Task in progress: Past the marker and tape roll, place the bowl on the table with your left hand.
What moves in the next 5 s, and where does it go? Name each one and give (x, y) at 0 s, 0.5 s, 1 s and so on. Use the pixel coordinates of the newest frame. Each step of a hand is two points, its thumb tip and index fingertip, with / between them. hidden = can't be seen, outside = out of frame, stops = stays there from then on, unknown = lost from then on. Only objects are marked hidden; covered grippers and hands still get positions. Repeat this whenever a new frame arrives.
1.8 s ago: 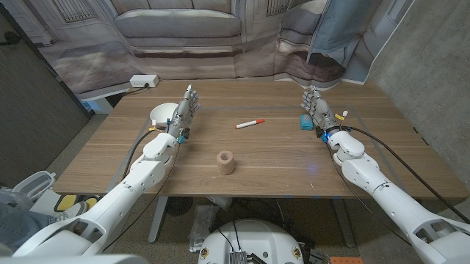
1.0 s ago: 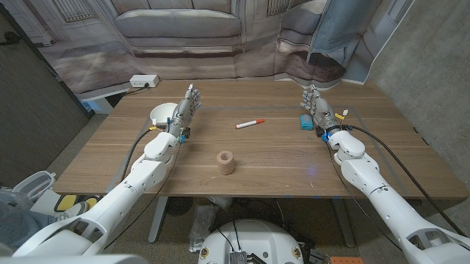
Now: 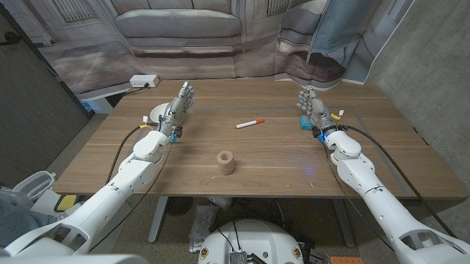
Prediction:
left robot hand: (187, 82)/(192, 87) (181, 82)/(186, 87) (175, 84)/(181, 88) (174, 84)/(179, 86) (172, 83)/(177, 85) (171, 82)/(174, 83) (168, 80)/(171, 81) (167, 79)/(167, 81) (166, 79)/(163, 81) (168, 81)/(162, 79) (169, 82)/(161, 78)

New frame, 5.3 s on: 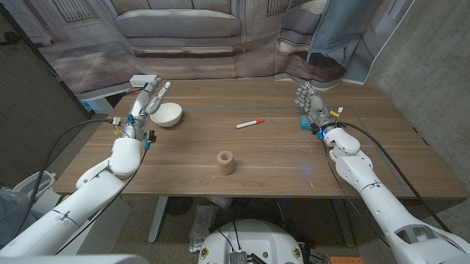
left robot hand: (169, 82)/(160, 78) (171, 84)/(160, 79) (169, 84)/(158, 79) (170, 88)/(157, 82) (171, 92)/(156, 85) (176, 95)/(159, 88) (180, 98)/(162, 90) (182, 102)/(167, 93) (186, 105)/(170, 97) (186, 109)/(169, 100) (187, 112)/(172, 103)

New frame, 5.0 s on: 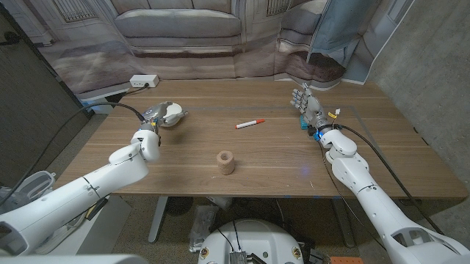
left robot hand: (187, 112)/(172, 103) (187, 115)/(172, 105) (187, 118)/(172, 107) (187, 121)/(172, 109) (186, 125)/(173, 109) (187, 126)/(174, 109) (189, 128)/(177, 111) (191, 128)/(179, 113) (189, 128)/(180, 115) (185, 127)/(181, 117) (182, 127)/(180, 117)

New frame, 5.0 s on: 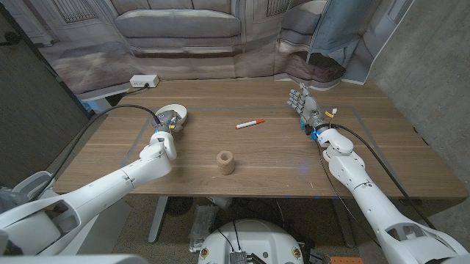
white bowl: (170, 116) (170, 117) (169, 117) (168, 118) (168, 118) (166, 117) (164, 115) (162, 111) (162, 108) (164, 106) (167, 105)
left robot hand: (182, 127)/(180, 117) (180, 128)/(178, 118) (179, 129)/(178, 119) (178, 130)/(177, 119) (177, 129)/(175, 119) (175, 127)/(172, 115) (172, 124)/(169, 111) (170, 121)/(166, 107) (170, 117)/(165, 103) (172, 114)/(166, 100) (175, 113)/(168, 100)

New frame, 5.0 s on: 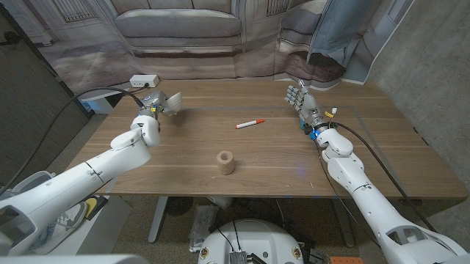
white bowl: (167, 105) (169, 105) (169, 109) (168, 112) (167, 115) (166, 118) (164, 121) (163, 123) (162, 126) (160, 130) (158, 135)
left robot hand: (175, 113)/(168, 100) (177, 112)/(170, 100) (176, 116)/(169, 103) (175, 120)/(168, 107) (174, 124)/(167, 110) (173, 128)/(165, 113) (171, 130)/(164, 115) (169, 133)/(162, 118) (168, 136)/(160, 120) (166, 140)/(158, 125) (164, 145)/(156, 130)

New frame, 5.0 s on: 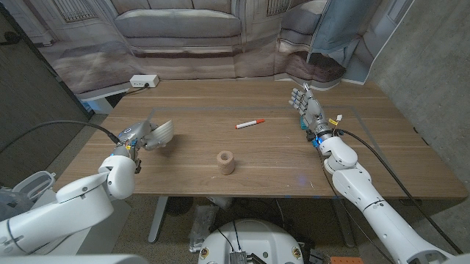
white bowl: (158, 135) (156, 139) (151, 142) (147, 144) (147, 148) (148, 152) (149, 155) (151, 155) stops
left robot hand: (164, 145)/(156, 130) (161, 150)/(154, 134) (157, 153)/(149, 137) (152, 156)/(145, 139) (153, 160)/(145, 143) (155, 164)/(147, 147) (156, 167)/(149, 149) (158, 168)/(153, 150) (160, 169)/(157, 151) (161, 171)/(159, 153) (162, 172)/(160, 155)

